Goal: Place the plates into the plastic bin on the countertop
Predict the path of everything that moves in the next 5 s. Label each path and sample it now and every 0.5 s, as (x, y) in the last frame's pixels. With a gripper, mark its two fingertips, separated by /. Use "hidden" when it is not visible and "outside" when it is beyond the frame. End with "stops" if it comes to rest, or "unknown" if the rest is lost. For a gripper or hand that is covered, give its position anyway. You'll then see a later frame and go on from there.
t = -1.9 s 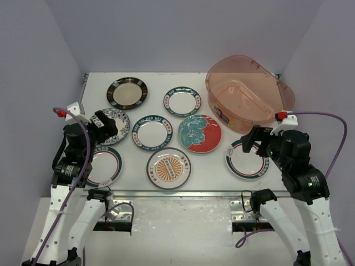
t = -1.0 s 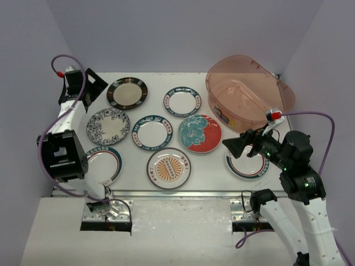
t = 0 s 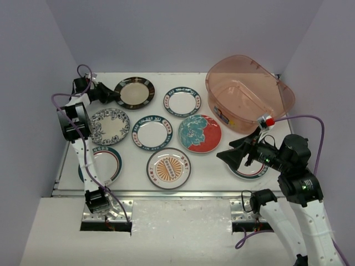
black-rimmed cream plate: (134, 93) (138, 88) (171, 82) (191, 108) (210, 96) (237, 85) (234, 90) (238, 99) (241, 103) (243, 105) (243, 106)
robot's left gripper: (120, 95)/(120, 95) (121, 89)/(121, 89) (149, 85)/(149, 85) (164, 105)/(164, 105) (140, 99)/(153, 94) (119, 126)/(137, 125) (118, 129)/(136, 130) stops
robot's right gripper: (218, 153)/(229, 143) (215, 145)/(226, 138) (209, 99)/(219, 101) (205, 109)/(208, 111) (221, 104)/(221, 104) (252, 93)/(252, 93) (241, 98)/(242, 99) (240, 75)/(246, 93) (213, 99)/(229, 110) (211, 138)/(225, 147) (205, 141)/(216, 153)

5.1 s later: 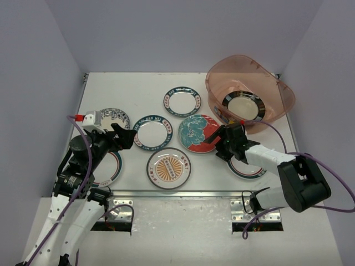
red plate with teal flower: (200, 134) (200, 134) (201, 136) (200, 125) (228, 88) (242, 93) (243, 98) (244, 105) (243, 108) stops
robot's left gripper: (117, 131)/(135, 131) (117, 131)/(136, 131) (118, 131)/(136, 131) (117, 131)/(135, 131) (116, 131)/(134, 131) (116, 131)/(135, 132) (117, 131)/(135, 132) (117, 131)/(135, 132) (114, 131)/(133, 131) (108, 131)/(127, 129) (108, 126)/(125, 116)
robot's right gripper: (205, 141)/(215, 153) (207, 148)/(209, 151) (208, 147)/(208, 147) (211, 141)/(211, 141) (226, 106)/(226, 106) (243, 106)/(243, 106) (244, 106)/(244, 107) (253, 87)/(251, 107) (225, 77)/(234, 95) (184, 153)/(199, 150) (187, 160)/(202, 156)

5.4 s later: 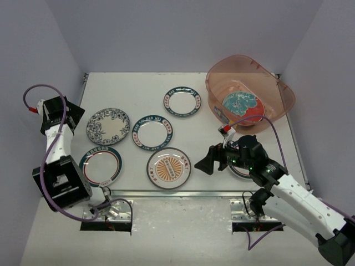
blue floral plate: (108, 126) (108, 126) (114, 119) (116, 110) (132, 103) (149, 119) (153, 127) (201, 107) (245, 94) (244, 103) (244, 105)
robot's left gripper: (69, 131)/(80, 114) (85, 138)/(97, 127) (97, 126)/(97, 126) (100, 118)/(100, 118) (99, 106)/(99, 106) (128, 119)/(129, 119) (129, 121)/(129, 121) (113, 107)/(121, 100) (99, 128)/(115, 122) (103, 129)/(119, 124) (104, 131)/(121, 125)
robot's right gripper: (195, 165)/(206, 158) (199, 178)/(205, 166) (200, 179)/(206, 167) (197, 177)/(205, 167) (186, 152)/(197, 145) (180, 106)/(190, 106) (176, 120)/(181, 121) (191, 116)/(191, 116) (254, 106)/(254, 107) (250, 102)/(252, 114) (245, 101)/(250, 119)

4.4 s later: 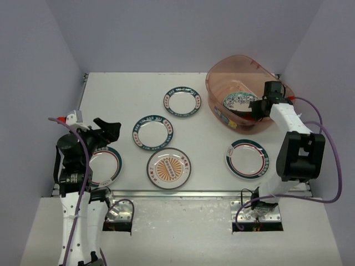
orange sunburst plate: (169, 168) (169, 168) (169, 168) (169, 168) (171, 164) (189, 132) (248, 91) (248, 105) (245, 107) stops
robot's left gripper: (103, 129)/(119, 124) (104, 130)/(121, 125) (97, 124)/(115, 117) (103, 127)/(121, 123) (104, 127)/(122, 123) (105, 127)/(123, 123) (106, 127)/(124, 123) (107, 127)/(126, 124) (117, 132)/(133, 126) (126, 139)/(141, 132) (139, 134)/(140, 133)
robot's right gripper: (250, 108)/(251, 112) (247, 98)/(250, 117) (204, 101)/(217, 107) (187, 169)/(199, 167) (186, 164)/(186, 165) (209, 129)/(209, 129) (260, 103)/(260, 103) (255, 103)/(260, 115) (243, 92)/(254, 108) (208, 121)/(217, 122) (208, 129)/(216, 128)

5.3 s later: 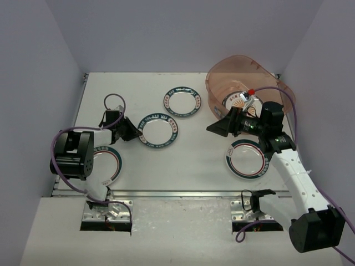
plate with green lettered rim: (158, 131) (173, 134) (179, 135) (211, 110) (247, 93) (243, 106) stops
plate with green lettered rim: (182, 101) (182, 101) (182, 101) (182, 101) (182, 101) (182, 101) (182, 101) (183, 103) (180, 127) (195, 133) (231, 107)
robot's left gripper: (140, 134)/(141, 133) (154, 134)/(154, 134) (158, 134)/(158, 134) (126, 125)/(141, 119) (125, 140)/(141, 134) (129, 137)/(144, 131) (151, 115)/(164, 108) (170, 104)/(172, 103) (165, 132)/(165, 132) (168, 138)/(168, 138) (140, 131)/(154, 128)
robot's right gripper: (208, 128)/(215, 127) (203, 129)/(212, 133) (195, 138)/(196, 138) (236, 107)/(236, 107) (252, 101)/(253, 103) (256, 92)/(262, 111) (239, 98)/(246, 109) (227, 125)/(231, 126) (217, 119)/(223, 121) (203, 139)/(204, 139) (241, 116)/(241, 116)

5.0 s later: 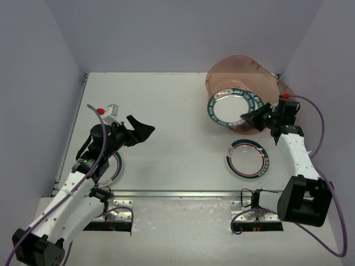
plate with green lettered rim: (231, 107) (243, 106) (244, 105) (244, 105) (244, 105) (244, 105) (244, 105) (244, 105) (244, 105) (244, 105) hidden
plate with green and red rings: (247, 159) (247, 159) (247, 159) (248, 160) (252, 165) (186, 140) (186, 125) (194, 119) (240, 97) (247, 102) (245, 105)
robot's left gripper: (140, 131)/(154, 128) (133, 140)/(148, 138) (150, 148)/(163, 145) (208, 148)/(220, 148) (239, 157)/(240, 157) (171, 142)/(171, 142) (158, 129)/(158, 129) (154, 130)/(165, 127) (96, 121)/(116, 115) (81, 136)/(103, 130) (95, 134)/(117, 128)
robot's right gripper: (241, 116)/(241, 116) (256, 97)/(257, 106) (262, 89)/(266, 109) (245, 100)/(255, 112) (234, 116)/(242, 126) (229, 118)/(237, 126) (202, 130)/(209, 132) (203, 126)/(203, 126) (259, 96)/(259, 96) (253, 95)/(260, 111) (251, 87)/(261, 104)

